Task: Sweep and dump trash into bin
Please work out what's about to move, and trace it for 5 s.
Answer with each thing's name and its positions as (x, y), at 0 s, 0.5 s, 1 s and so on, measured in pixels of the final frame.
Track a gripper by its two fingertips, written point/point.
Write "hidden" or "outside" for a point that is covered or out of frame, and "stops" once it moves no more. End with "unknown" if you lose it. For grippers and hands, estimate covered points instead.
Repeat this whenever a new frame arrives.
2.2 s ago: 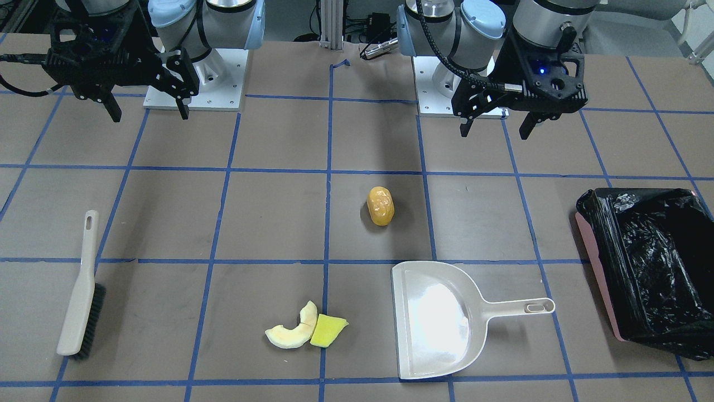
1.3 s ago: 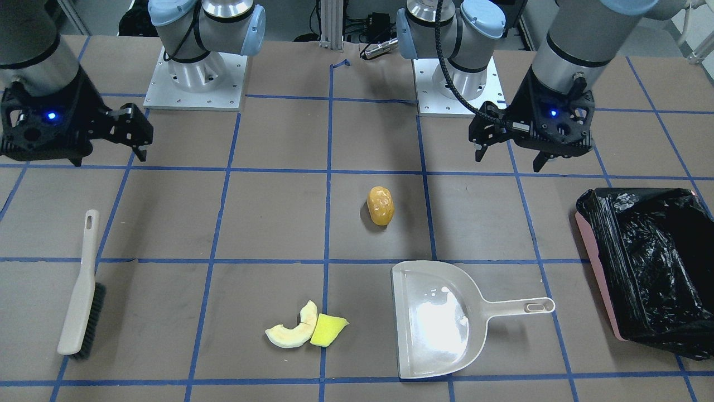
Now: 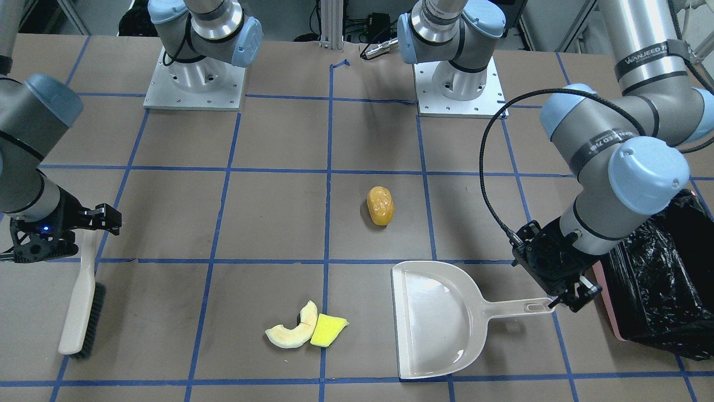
white hand brush: (83, 295) (87, 297) (110, 301) (176, 312) (241, 322) (300, 324) (340, 321) (380, 317) (381, 310) (367, 300) (353, 239)
white dustpan: (446, 317) (446, 317) (446, 318) (446, 322) (446, 326) (441, 320) (440, 317) (439, 315) (440, 309) (443, 300) (443, 276)
pale curved melon slice: (293, 329) (293, 329) (293, 329) (293, 329) (296, 329) (336, 323) (371, 331) (405, 339) (420, 335) (426, 324) (426, 300)
yellow-green sponge piece: (328, 329) (328, 329) (328, 329) (328, 329) (331, 329) (368, 322) (398, 332) (428, 342) (441, 338) (448, 328) (448, 304)
robot's left gripper: (544, 312)/(514, 272) (530, 338)/(513, 295) (521, 338)/(508, 297) (519, 332)/(508, 300) (512, 321)/(506, 305) (508, 315)/(504, 299) (506, 310)/(502, 294) (504, 309)/(500, 293) (506, 304)/(501, 288) (510, 296)/(506, 281) (521, 280)/(517, 265)
robot's right gripper: (116, 230)/(75, 236) (103, 233)/(85, 236) (95, 234)/(81, 235) (182, 232)/(169, 231) (254, 257)/(242, 256) (311, 262)/(299, 260) (350, 254)/(338, 253) (391, 252)/(380, 251) (412, 248)/(400, 247) (372, 229)/(359, 228) (328, 151)/(316, 148)

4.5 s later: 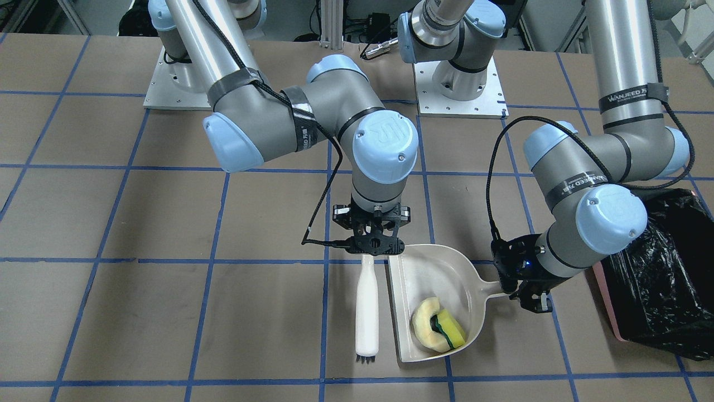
white hand brush: (367, 301) (353, 241) (340, 181) (343, 160) (364, 182) (386, 203) (408, 211) (416, 216) (372, 231) (285, 262) (181, 300)
white dustpan: (443, 300) (443, 277) (444, 253) (444, 239) (445, 235) (445, 230) (445, 230) (448, 234) (452, 238) (455, 241) (458, 242)
yellow-brown potato: hidden hidden hidden (386, 207) (399, 211) (411, 215) (432, 215) (444, 214) (448, 217) (450, 219) (454, 220)
pale curved melon slice: (426, 325) (426, 301) (426, 277) (426, 262) (427, 257) (427, 251) (430, 251) (440, 254) (446, 257) (451, 260) (456, 261)
yellow-green sponge piece: (448, 328) (448, 305) (448, 281) (447, 266) (447, 261) (446, 255) (448, 256) (458, 257) (464, 260) (470, 262) (476, 263)
robot's left gripper: (510, 297)/(506, 281) (521, 280)/(517, 266) (512, 256)/(509, 242) (502, 239)/(500, 225) (508, 232)/(506, 219) (505, 233)/(503, 220) (507, 235)/(505, 222) (511, 237)/(509, 225) (511, 241)/(508, 228) (515, 241)/(511, 229) (523, 241)/(518, 228)
robot's right gripper: (373, 230)/(361, 229) (329, 153)/(317, 151) (345, 107)/(335, 103) (375, 113)/(366, 108) (391, 129)/(382, 125) (411, 152)/(401, 149) (427, 159)/(416, 158) (417, 162)/(406, 162) (387, 162)/(375, 161) (292, 210)/(279, 209) (166, 241)/(152, 240)

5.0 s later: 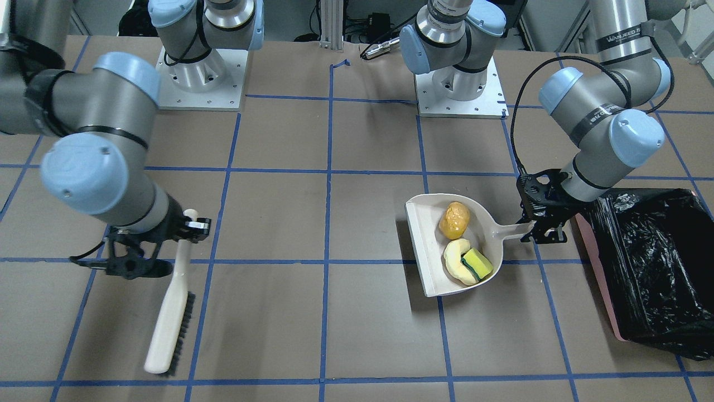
white hand brush: (172, 304) (80, 312) (77, 305) (81, 302) stops
white dustpan: (459, 242) (506, 239) (587, 230) (650, 221) (701, 212) (706, 214) (696, 223) (662, 245) (627, 267) (570, 290) (481, 309)
yellow-brown potato: (454, 220) (498, 215) (574, 202) (640, 193) (694, 188) (650, 220) (623, 239) (621, 236) (619, 232) stops
pale curved melon slice: (456, 261) (508, 258) (595, 247) (659, 236) (708, 230) (681, 268) (663, 293) (659, 296) (656, 299) stops
yellow-green sponge piece: (476, 264) (529, 261) (619, 247) hidden hidden hidden (687, 270) (682, 270) (677, 270) stops
robot's left gripper: (524, 240)/(519, 228) (560, 235)/(553, 223) (640, 217)/(630, 204) outside/(708, 180) outside outside outside outside outside (653, 287)/(643, 271) (549, 305)/(542, 288)
robot's right gripper: (157, 241)/(143, 241) (93, 251)/(78, 251) (96, 244)/(83, 244) (99, 242)/(86, 243) (105, 244)/(66, 245) (95, 222)/(42, 223) (120, 156)/(59, 153) (181, 121)/(117, 119) (185, 129)/(119, 129) (186, 135)/(121, 135) (186, 134)/(121, 135)

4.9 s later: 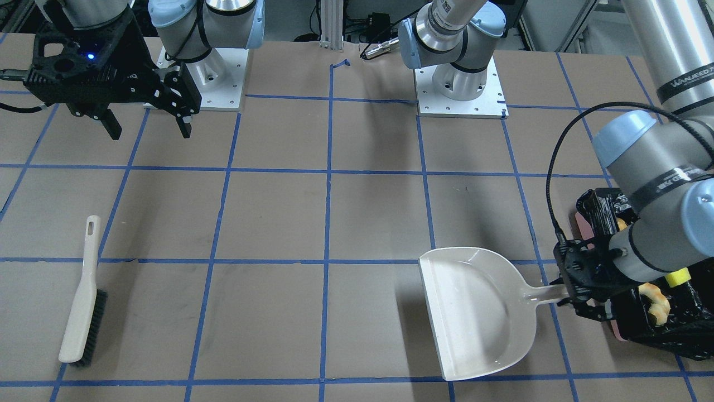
white dustpan: (484, 309) (470, 310) (456, 311) (448, 312) stops
robot's left gripper: (560, 303)/(554, 286) (531, 314)/(526, 298) (518, 316)/(514, 300) (516, 315)/(513, 299) (516, 312)/(512, 295) (517, 316)/(510, 281) (517, 299)/(497, 254) (518, 236)/(478, 200) (527, 165)/(473, 148) (514, 139)/(459, 131) (513, 135)/(457, 128)

